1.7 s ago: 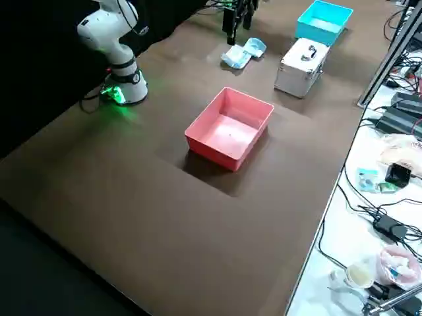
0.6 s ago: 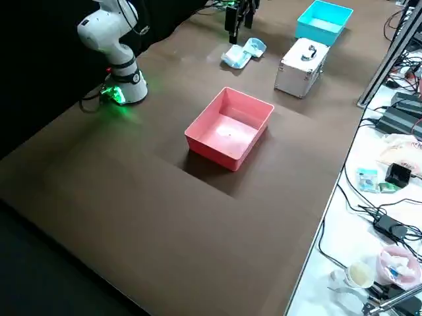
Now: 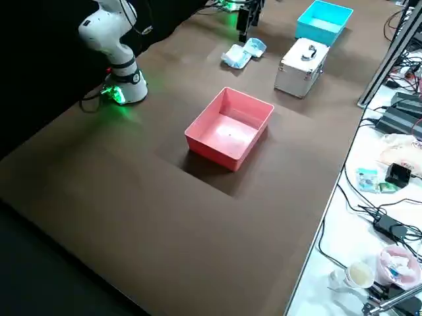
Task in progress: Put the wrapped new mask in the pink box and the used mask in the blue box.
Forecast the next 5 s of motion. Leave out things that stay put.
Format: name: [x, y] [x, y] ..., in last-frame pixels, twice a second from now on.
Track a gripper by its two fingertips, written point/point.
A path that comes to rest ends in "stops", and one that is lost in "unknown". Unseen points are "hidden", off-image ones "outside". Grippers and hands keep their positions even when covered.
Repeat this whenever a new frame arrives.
wrapped mask in clear plastic: [236, 57] [236, 57] [236, 57] [236, 57] [236, 57] [236, 57] [236, 57] [238, 55] [240, 54] [240, 60] [238, 82]
used light blue mask: [255, 47] [255, 47] [255, 47] [255, 47] [255, 47] [255, 47] [255, 47] [257, 46] [259, 45] [266, 40] [284, 27]
left gripper: [242, 41]/[255, 26] [242, 43]/[255, 28] [243, 45]/[255, 31] [243, 46]/[255, 33] [237, 52]/[250, 39] [231, 57]/[244, 45] [227, 62]/[240, 50] [230, 59]/[239, 51] [233, 56]/[239, 51] [234, 63]/[238, 60] [231, 89]/[235, 85]
right gripper: outside outside outside [280, 24]/[291, 18] [270, 33]/[281, 26] [260, 41]/[271, 34] [252, 48]/[262, 41] [255, 46]/[262, 41] [258, 44]/[263, 41] [266, 39]/[269, 37] [285, 26]/[287, 24]

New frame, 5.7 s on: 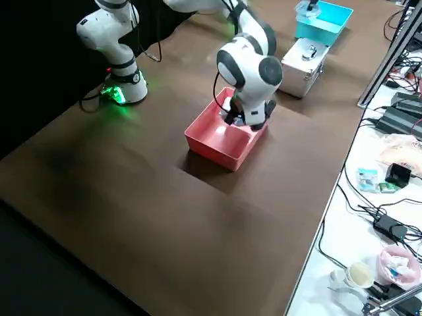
wrapped mask in clear plastic: [235, 112] [227, 123] [224, 130] [226, 132] stops
used light blue mask: [307, 9] [325, 3] [335, 2] [331, 8] [328, 13] [327, 17] [325, 20] [322, 24] stops
left gripper: [228, 123]/[232, 118] [222, 137]/[233, 123] [221, 140]/[237, 120] [229, 127]/[245, 107] [235, 110]/[251, 90] [237, 82]/[252, 63] [234, 63]/[249, 46] [225, 58]/[240, 41] [224, 50]/[240, 33] [225, 43]/[241, 26] [224, 42]/[241, 26]
right gripper: [309, 10]/[311, 8] outside outside outside [329, 13]/[331, 11] [327, 17]/[329, 15] [326, 20]/[328, 18] [325, 22]/[328, 19] outside outside outside

